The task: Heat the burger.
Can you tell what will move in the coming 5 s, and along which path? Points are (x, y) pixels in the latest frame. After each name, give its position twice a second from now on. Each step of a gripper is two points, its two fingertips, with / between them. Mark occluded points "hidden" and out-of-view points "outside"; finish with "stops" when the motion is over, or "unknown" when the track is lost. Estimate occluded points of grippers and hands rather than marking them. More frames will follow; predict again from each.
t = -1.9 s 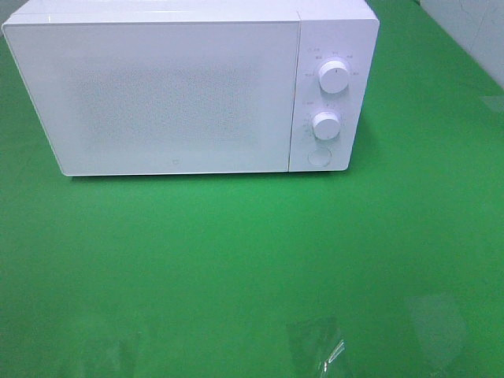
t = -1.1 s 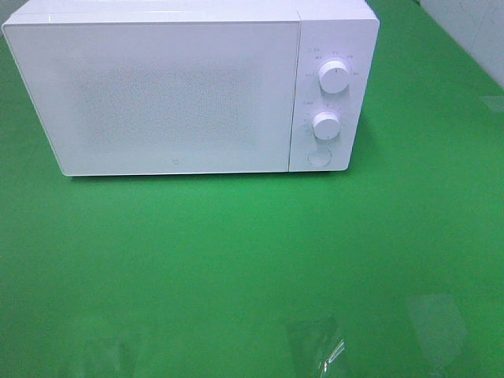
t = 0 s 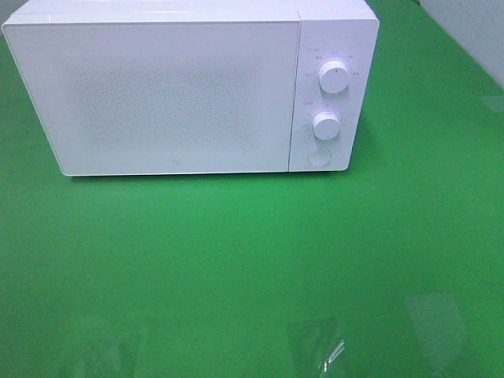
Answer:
black robot gripper: outside outside (485, 79)/(488, 79) (443, 92)/(447, 92) (386, 112)/(390, 112) (342, 139)/(345, 139) (335, 150)/(338, 152) (337, 156)/(339, 159) (340, 156)/(341, 159) (332, 172)/(332, 175) (329, 159)/(329, 162)

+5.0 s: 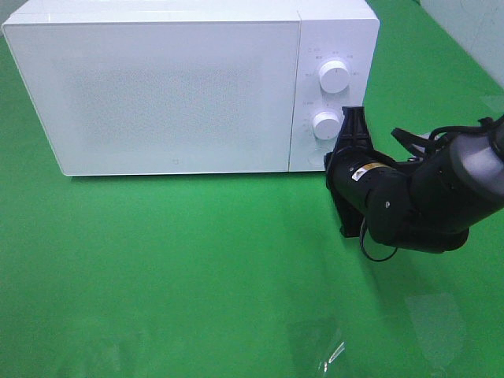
white microwave door: (160, 98) (160, 98) (160, 98) (160, 98) (154, 109) (138, 137) (109, 159) (87, 176) stops
black robot gripper: (329, 159)/(329, 162) (324, 157)/(324, 160) (321, 156)/(321, 159) (319, 155)/(319, 158) (317, 154)/(317, 157) (317, 153)/(317, 156) (318, 152)/(318, 155) (318, 152)/(319, 155) (316, 162)/(318, 165) (306, 150)/(309, 153) (311, 127)/(315, 137)

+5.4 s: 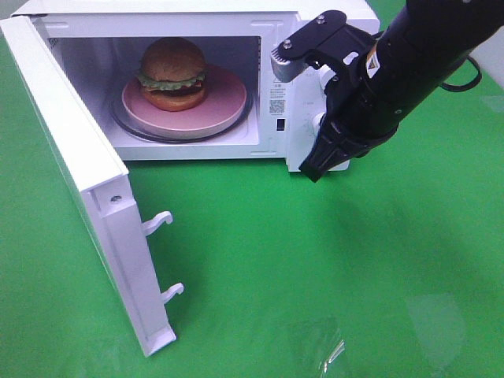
burger: (172, 74) (172, 74) (172, 74) (172, 74) (172, 74) (172, 74) (172, 74) (172, 74) (172, 74) (181, 74) (189, 77)
pink plate: (184, 101) (184, 101) (184, 101) (184, 101) (184, 101) (184, 101) (184, 101) (184, 101) (184, 101) (191, 101) (196, 104)
black robot gripper: (319, 106)/(322, 124) (334, 81)/(340, 131) (317, 72)/(331, 131) (293, 76)/(308, 152) (247, 83)/(263, 158) (223, 87)/(235, 152) (207, 90)/(216, 146) (203, 91)/(209, 141) (200, 107)/(205, 138) (202, 120)/(204, 135) (206, 128)/(207, 136)

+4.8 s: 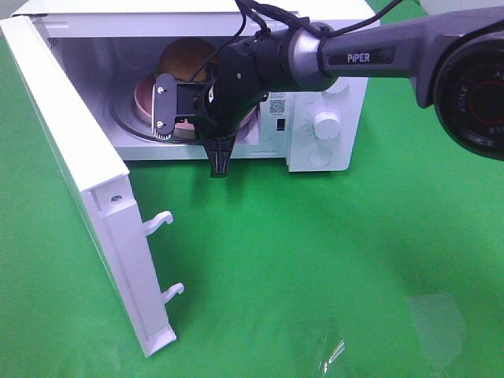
burger: (190, 74) (187, 82) (180, 88) (179, 98) (182, 109) (208, 116) (243, 112) (300, 131) (405, 137) (490, 143) hidden
pink plate: (197, 101) (194, 108) (189, 117) (192, 128) (198, 139) (223, 149) (256, 152) (318, 176) (421, 183) (502, 187) hidden
black robot gripper: (205, 125)/(206, 133) (208, 132)/(209, 140) (216, 138)/(218, 146) (230, 144)/(232, 152) (247, 151)/(250, 159) (276, 158)/(278, 166) (315, 165)/(317, 173) (388, 193)/(391, 202) outside outside outside

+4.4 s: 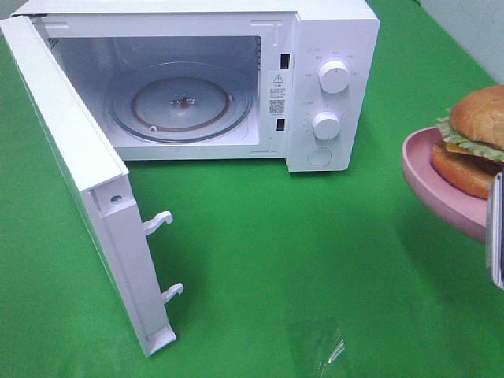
pink plate: (502, 187) hidden hidden hidden hidden hidden hidden (502, 276) stops

